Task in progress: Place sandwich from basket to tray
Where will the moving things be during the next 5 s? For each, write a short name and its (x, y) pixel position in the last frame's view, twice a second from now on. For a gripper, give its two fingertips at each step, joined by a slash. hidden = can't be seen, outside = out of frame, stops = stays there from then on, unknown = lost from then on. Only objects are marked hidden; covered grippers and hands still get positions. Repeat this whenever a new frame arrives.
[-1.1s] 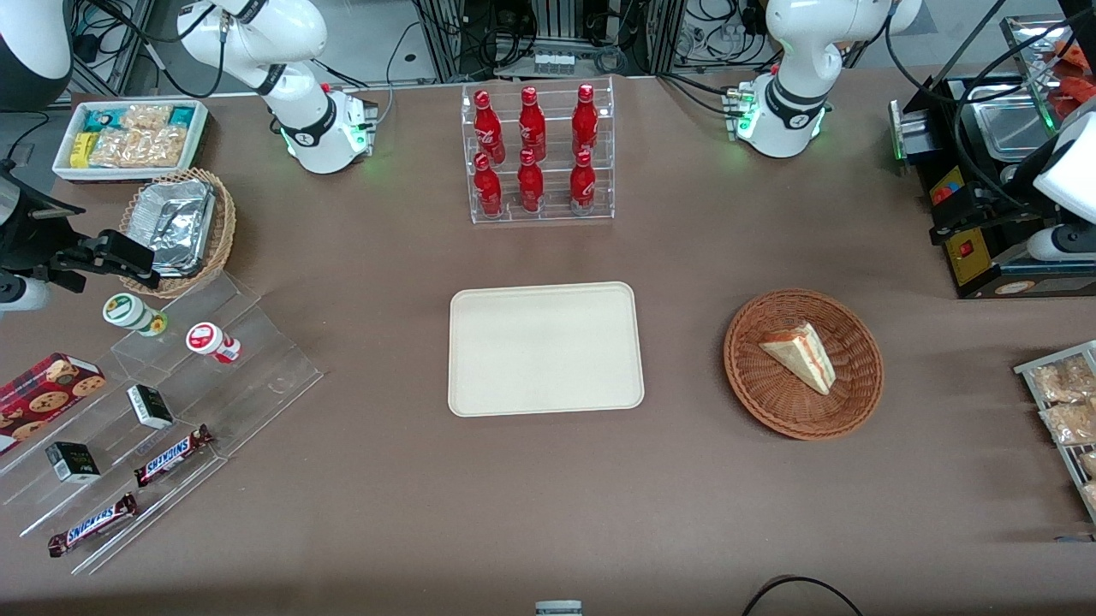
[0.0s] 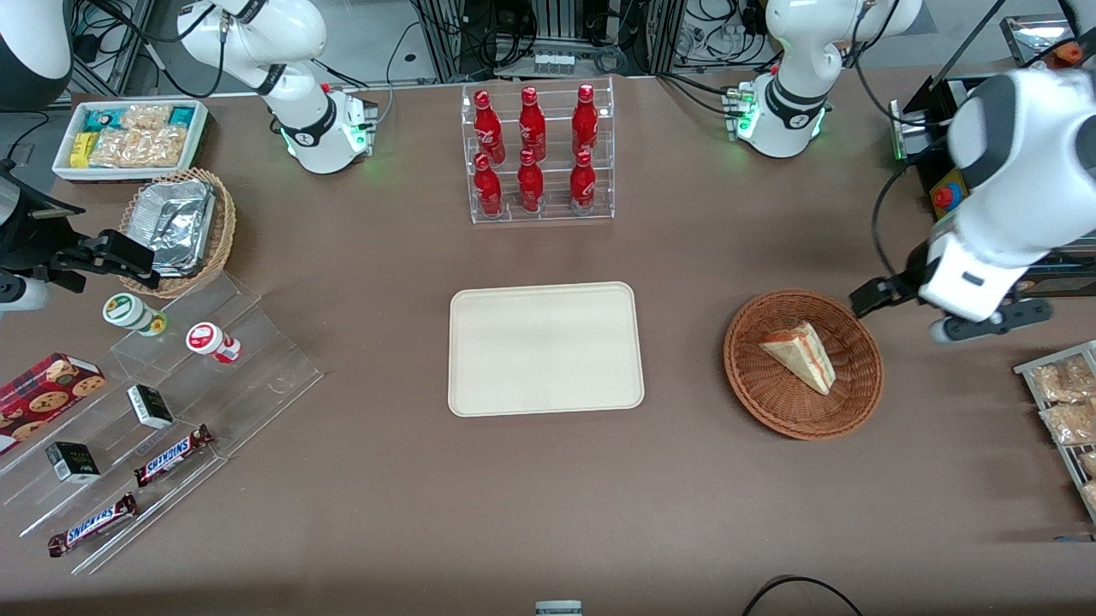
triangular sandwich: (801, 356) (801, 356) (801, 356) (801, 356) (801, 356) (799, 356) (741, 360) (647, 361) (584, 351) (554, 339) (549, 335)
gripper: (860, 311)/(917, 298) (821, 340)/(864, 317) (799, 349)/(837, 325) (787, 357)/(822, 334) (786, 356)/(807, 342) (799, 345)/(810, 339) (743, 347)/(753, 344) (634, 341)/(643, 340) (578, 332)/(586, 332) (548, 321)/(556, 322) (542, 320)/(558, 322)

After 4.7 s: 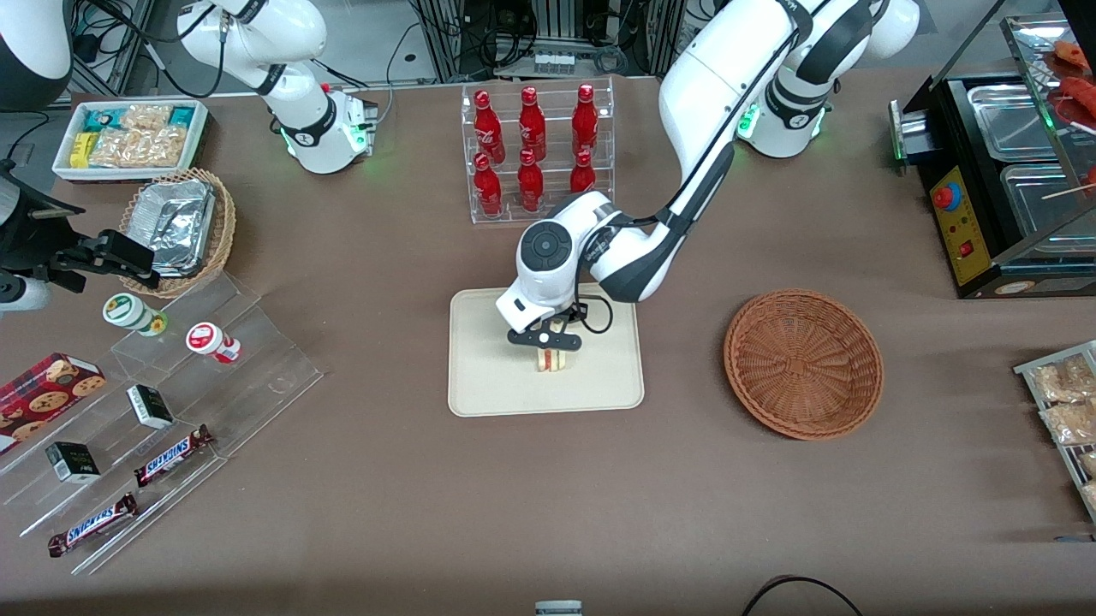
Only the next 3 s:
gripper: (549, 321)/(557, 322) (537, 320)/(562, 323) (531, 333)/(579, 333) (625, 335)/(682, 327) (764, 305)/(830, 300) (849, 269)/(919, 269) (888, 257)/(959, 259)

